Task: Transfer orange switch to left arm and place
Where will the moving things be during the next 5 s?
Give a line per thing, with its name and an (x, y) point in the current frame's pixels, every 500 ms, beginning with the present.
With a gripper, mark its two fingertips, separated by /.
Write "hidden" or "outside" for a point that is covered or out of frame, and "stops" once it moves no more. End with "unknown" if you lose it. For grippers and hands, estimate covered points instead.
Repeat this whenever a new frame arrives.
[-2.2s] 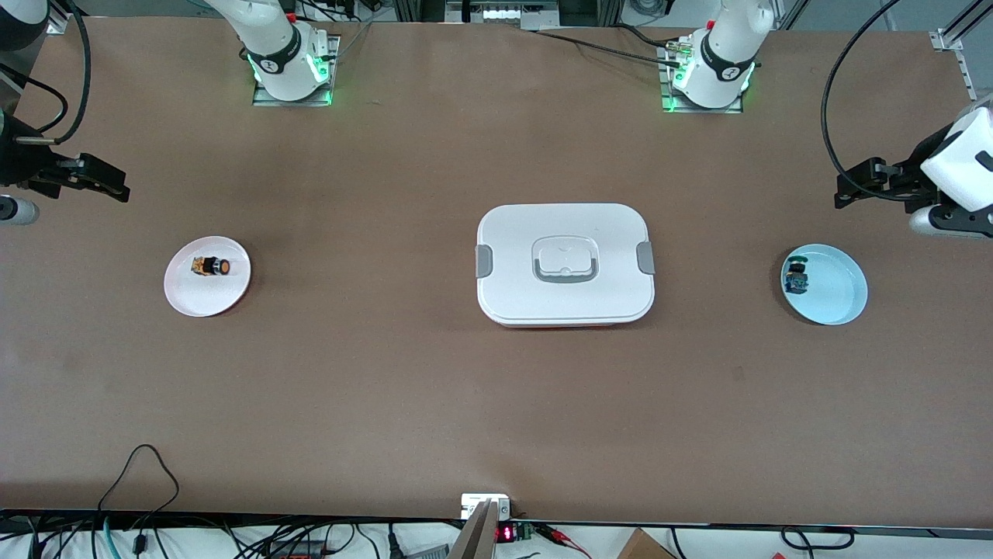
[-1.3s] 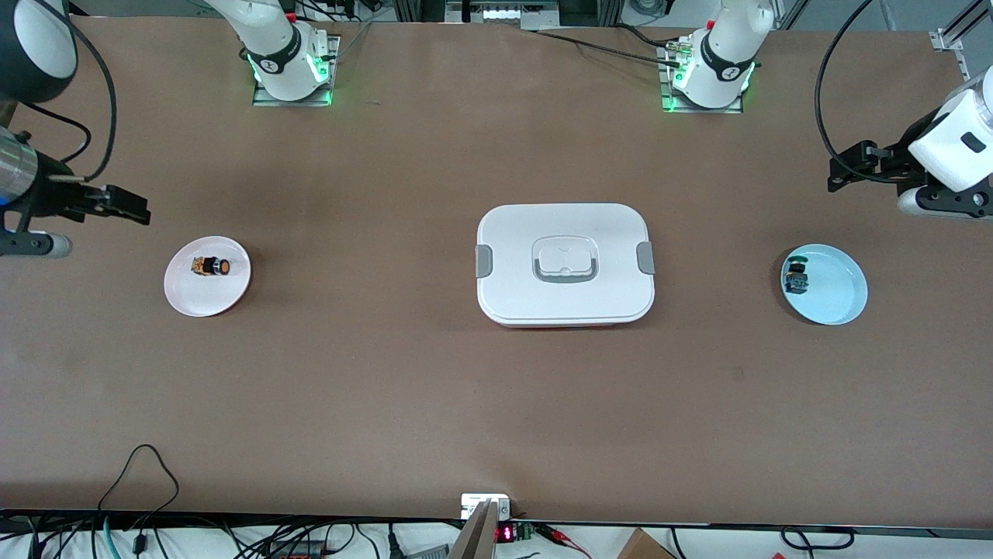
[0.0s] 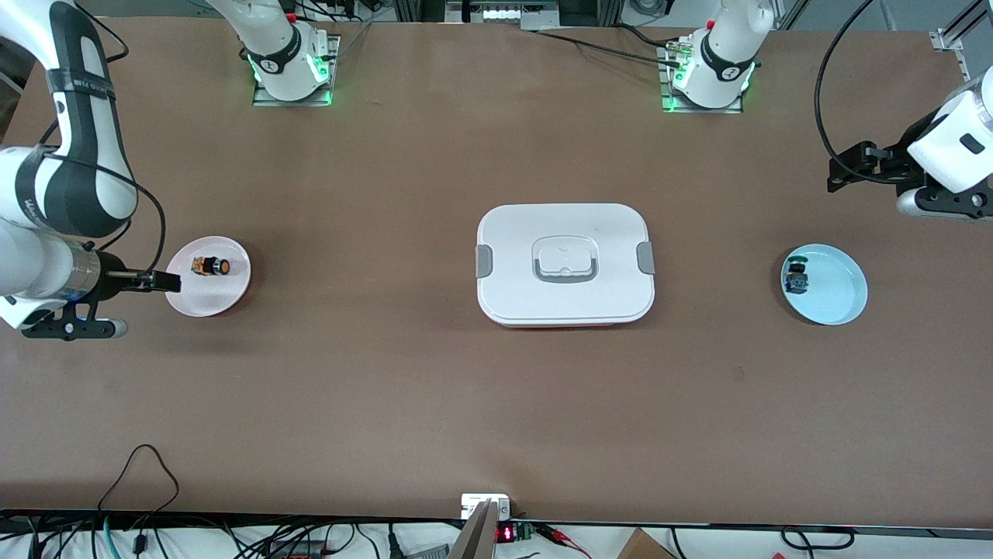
robot's right gripper: (125, 284)/(176, 286) (147, 293)/(194, 293) (170, 284)/(213, 285) (175, 272)/(216, 273) (174, 263)/(214, 267) (181, 266)/(219, 270) (189, 260)/(227, 264) (192, 259)/(230, 263) (191, 261)/(229, 265) (195, 263)/(230, 267) (201, 263)/(229, 265)

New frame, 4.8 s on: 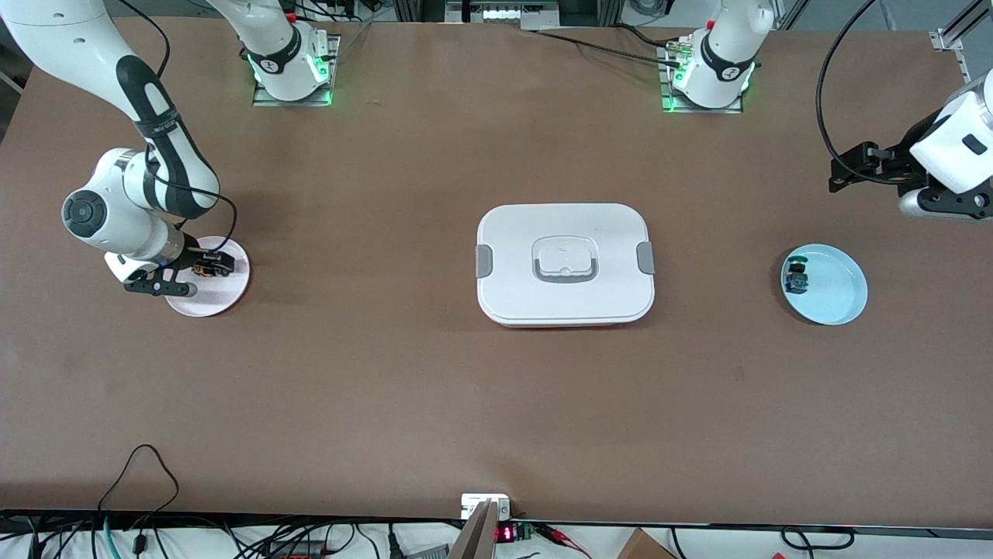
orange and black switch: (211, 266) (203, 266) (223, 250) (260, 226) (346, 198) (440, 191) (504, 194) (554, 186) (563, 183) (571, 180) (579, 177)
robot's left gripper: (833, 186)/(896, 191) (836, 187)/(898, 191) (841, 188)/(903, 192) (854, 194)/(920, 196) (829, 188)/(882, 192) (797, 160)/(819, 170) (777, 165)/(768, 171) (722, 175)/(710, 183) (658, 178)/(648, 200) (599, 184)/(596, 206) (571, 186)/(572, 200)
robot's right gripper: (200, 265)/(228, 268) (187, 265)/(217, 266) (176, 275)/(211, 266) (245, 243)/(279, 221) (335, 227)/(357, 185) (456, 228)/(466, 178) (512, 231)/(517, 177) (564, 218)/(570, 167) (569, 220)/(575, 169) (586, 207)/(590, 157) (587, 206)/(592, 156)

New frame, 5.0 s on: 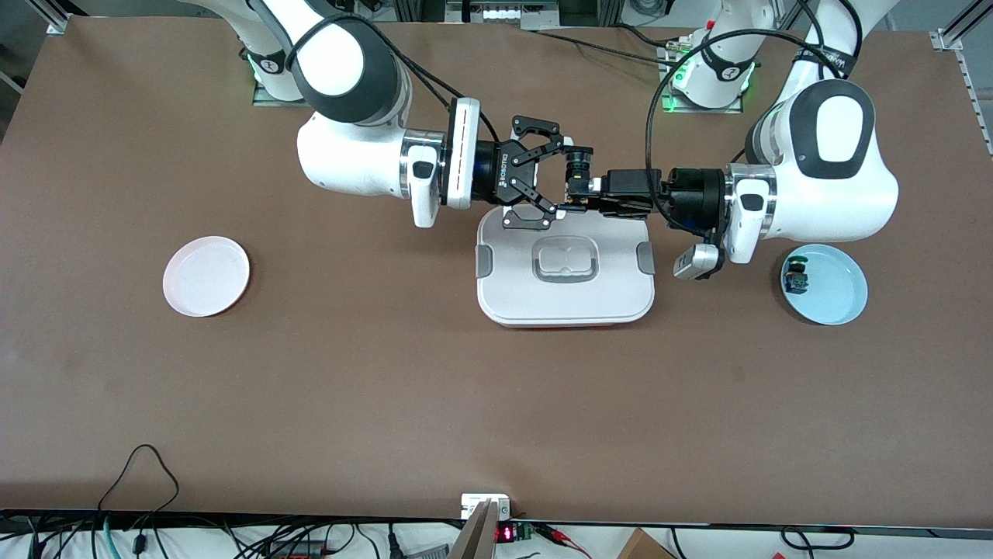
orange and black switch: (579, 177) (581, 176) (583, 174) (610, 176) (684, 179) (772, 177) (820, 177) (847, 202) (854, 244) (855, 264) (852, 274)
robot's left gripper: (572, 186)/(572, 200) (572, 186)/(572, 195) (575, 184)/(575, 191) (595, 189)/(593, 196) (670, 192)/(667, 198) (769, 185)/(773, 189) (809, 178)/(823, 180) (837, 215)/(857, 218) (844, 256)/(864, 260) (850, 275)/(869, 279) (844, 279)/(863, 283)
robot's right gripper: (587, 206)/(592, 156) (588, 206)/(592, 156) (591, 204)/(595, 154) (580, 218)/(587, 150) (557, 238)/(568, 170) (492, 254)/(495, 186) (416, 252)/(409, 187) (363, 246)/(358, 190) (287, 262)/(301, 225) (192, 248)/(237, 233) (116, 235)/(175, 228)

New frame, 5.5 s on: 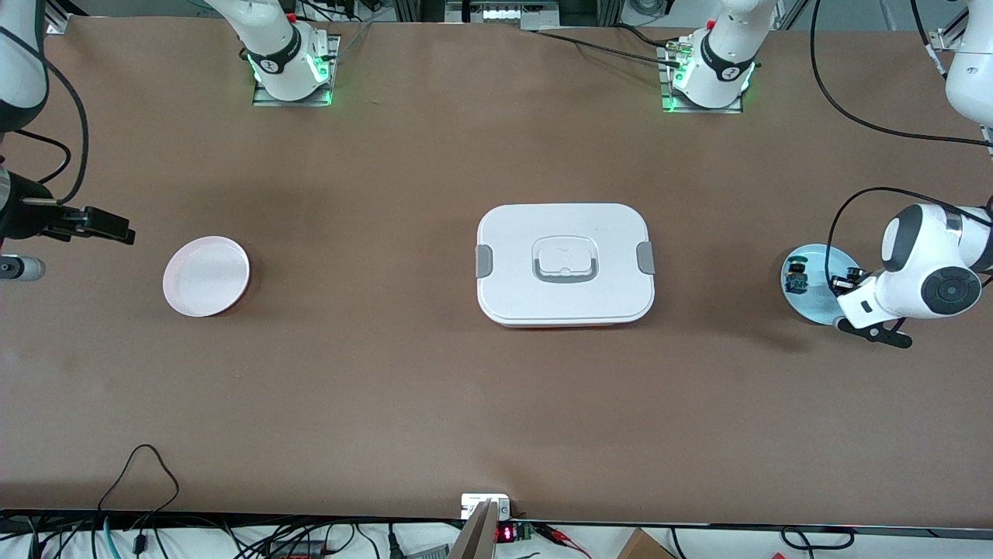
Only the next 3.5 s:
robot's left gripper: (839, 289)/(858, 294) (836, 288)/(867, 296) (852, 299)/(901, 311) (851, 280)/(901, 292) (844, 256)/(897, 274) (859, 215)/(918, 230) (862, 189)/(917, 196) (848, 192)/(902, 199)
robot's right gripper: (72, 235)/(130, 238) (80, 226)/(138, 229) (84, 224)/(141, 226) (88, 223)/(146, 224) (71, 214)/(132, 215) stops

